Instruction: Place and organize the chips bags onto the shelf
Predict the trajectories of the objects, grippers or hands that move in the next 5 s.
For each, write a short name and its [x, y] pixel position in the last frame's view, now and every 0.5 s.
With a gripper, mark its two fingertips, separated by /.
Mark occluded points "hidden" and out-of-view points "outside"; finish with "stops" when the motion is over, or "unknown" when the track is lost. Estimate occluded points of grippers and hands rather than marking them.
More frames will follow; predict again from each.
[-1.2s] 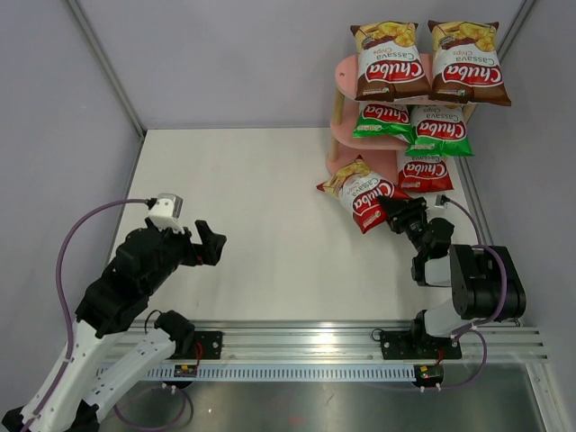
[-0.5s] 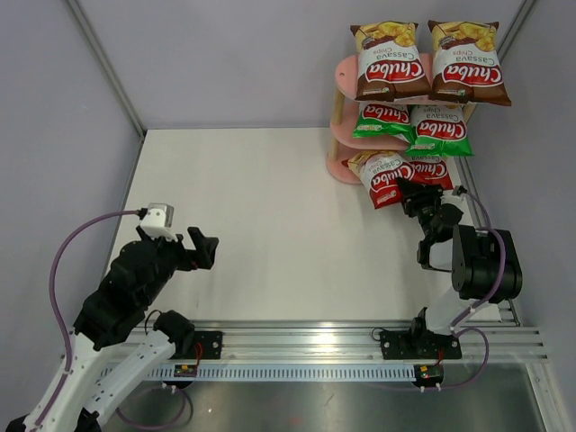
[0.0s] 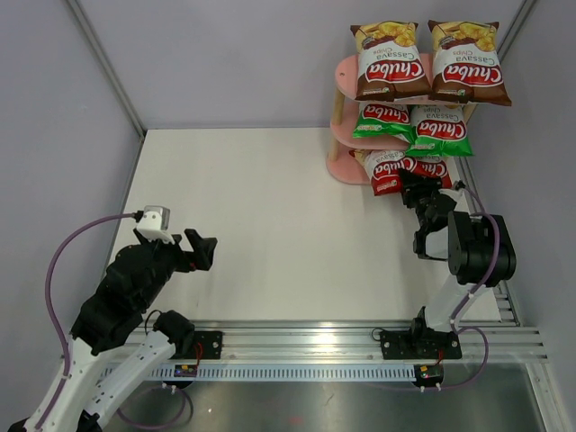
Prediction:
red Chuba chips bag: [385, 163] [375, 159] [368, 155] [366, 157] [364, 161] stops
robot's left gripper: [181, 236]/[215, 238] [179, 236]/[212, 239] [178, 237]/[211, 240] [175, 238]/[207, 241] [174, 238]/[207, 241] [174, 238]/[206, 241] [174, 238]/[206, 241] [174, 238]/[206, 241] [164, 235]/[199, 228] [155, 232]/[190, 224] [156, 230]/[192, 226]
robot's right gripper: [400, 169]/[401, 177] [382, 166]/[384, 173] [372, 164]/[373, 172] [371, 170]/[371, 184] [372, 177]/[371, 184] [373, 167]/[373, 173] [375, 174]/[374, 191] [376, 171]/[375, 192] [377, 177]/[383, 200] [395, 185]/[423, 197] [420, 216]/[458, 222]

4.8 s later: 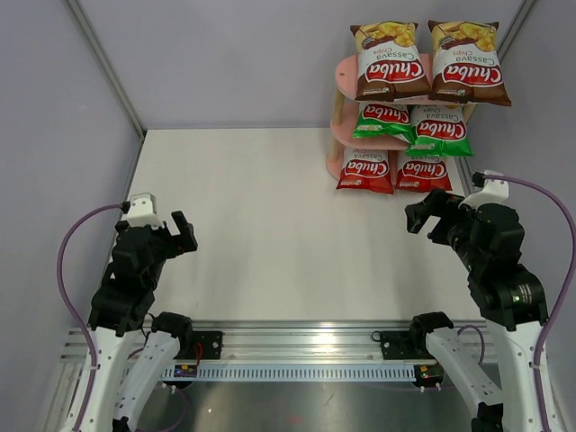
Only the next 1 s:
robot's right gripper: [408, 207]/[443, 214] [425, 227]/[463, 232] [422, 231]/[460, 236]

